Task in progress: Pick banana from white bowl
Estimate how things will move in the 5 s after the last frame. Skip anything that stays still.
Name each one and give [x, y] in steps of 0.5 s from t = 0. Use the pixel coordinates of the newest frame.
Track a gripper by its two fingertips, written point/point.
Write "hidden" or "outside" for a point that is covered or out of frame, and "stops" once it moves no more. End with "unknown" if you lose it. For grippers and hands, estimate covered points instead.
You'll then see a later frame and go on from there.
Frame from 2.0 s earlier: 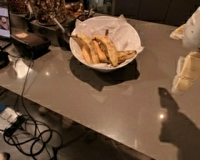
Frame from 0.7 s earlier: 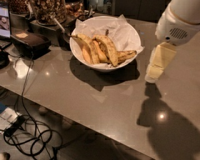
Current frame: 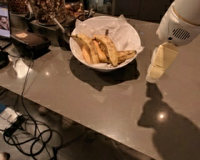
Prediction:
robot gripper: [151, 82]/[155, 58] [132, 73]/[136, 51] [130, 70]/[136, 47] [108, 59]/[115, 38] [104, 56]/[113, 37] [102, 51]/[115, 35] [100, 48]/[115, 35] [102, 47]/[118, 36] [107, 46]/[120, 37] [107, 48]/[121, 37] [103, 49]/[118, 38]

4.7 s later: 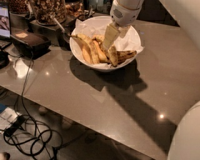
curved spotted banana: [108, 48] [108, 48] [108, 48] [108, 48] [108, 48] [109, 49] [109, 49] [111, 48] [112, 47] [115, 46] [118, 46]
long spotted banana: [89, 47] [89, 47] [89, 47] [89, 47] [89, 47] [89, 47] [88, 48] [89, 49] [89, 51] [90, 52] [95, 55]
robot gripper: [106, 48]/[121, 37] [102, 49]/[117, 38] [101, 50]/[116, 39] [101, 52]/[115, 41] [101, 53]/[115, 42] [104, 53]/[115, 45] [106, 53]/[114, 46] [107, 52]/[113, 46] [109, 50]/[114, 45] [110, 49]/[115, 43] [113, 48]/[118, 43]

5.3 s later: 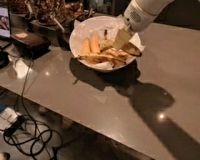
curved spotted banana: [121, 47] [119, 45] [115, 40] [111, 34] [109, 29] [108, 26] [108, 22] [107, 24] [104, 27] [96, 37] [87, 51]
robot gripper: [116, 49]/[120, 43] [113, 47]/[118, 41] [108, 42]/[113, 36] [104, 35]/[108, 31] [102, 30]/[106, 26] [101, 27]/[106, 22] [101, 23]/[105, 19] [100, 25]/[104, 20] [97, 27]/[102, 22] [89, 37]/[94, 32] [81, 51]/[87, 45]

